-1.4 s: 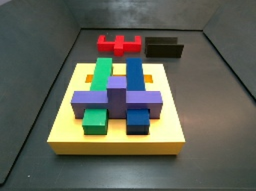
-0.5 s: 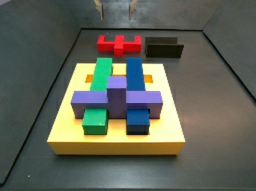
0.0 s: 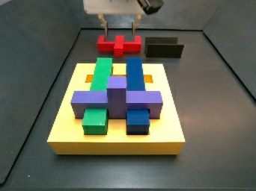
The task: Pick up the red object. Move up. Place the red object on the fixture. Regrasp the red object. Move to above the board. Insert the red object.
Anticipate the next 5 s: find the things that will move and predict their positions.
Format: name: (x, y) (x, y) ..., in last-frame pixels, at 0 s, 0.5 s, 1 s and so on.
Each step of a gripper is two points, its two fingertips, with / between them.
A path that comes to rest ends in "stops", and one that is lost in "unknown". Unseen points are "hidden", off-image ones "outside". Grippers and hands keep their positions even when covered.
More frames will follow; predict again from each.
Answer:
red three-pronged block: (119, 45) (119, 45) (119, 45) (118, 45) (118, 45) (118, 45) (119, 40) (120, 35) (123, 31) (135, 28) (147, 26)
robot gripper: (107, 35)/(133, 35) (109, 41)/(130, 41) (111, 46)/(127, 46) (112, 52)/(124, 52) (112, 52)/(124, 52) (112, 51)/(123, 51) (112, 47)/(124, 47) (113, 41)/(125, 41) (116, 37)/(128, 37) (128, 34)/(141, 34) (141, 29)/(154, 28)

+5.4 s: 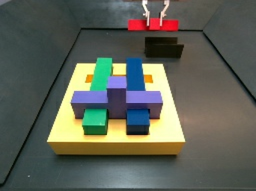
red three-pronged block: (153, 25) (157, 32) (161, 39) stops
robot gripper: (148, 26)/(161, 26) (152, 32)/(165, 32) (156, 38)/(168, 38) (151, 35)/(179, 36) (155, 36)/(183, 35) (155, 36)/(182, 34) (152, 35)/(178, 34) (151, 35)/(179, 35) (154, 37)/(181, 37) (156, 37)/(177, 37) (158, 37)/(173, 37)

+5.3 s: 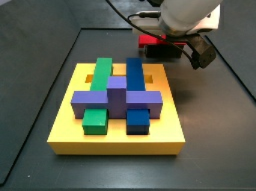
red three-pronged block: (163, 40) (164, 40) (164, 40) (166, 37) (173, 0) hidden hidden (130, 0) (125, 6) (121, 14) (123, 30)

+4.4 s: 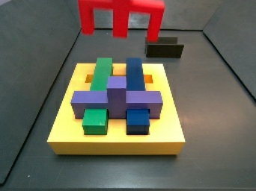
red three-pronged block: (121, 11) (123, 27) (124, 42) (123, 51) (119, 55) (119, 58) (119, 61) stops
robot gripper: outside outside (116, 36)/(136, 37) (113, 38)/(133, 39) (109, 42)/(128, 43) (109, 45)/(128, 46) (110, 48)/(129, 49) stops

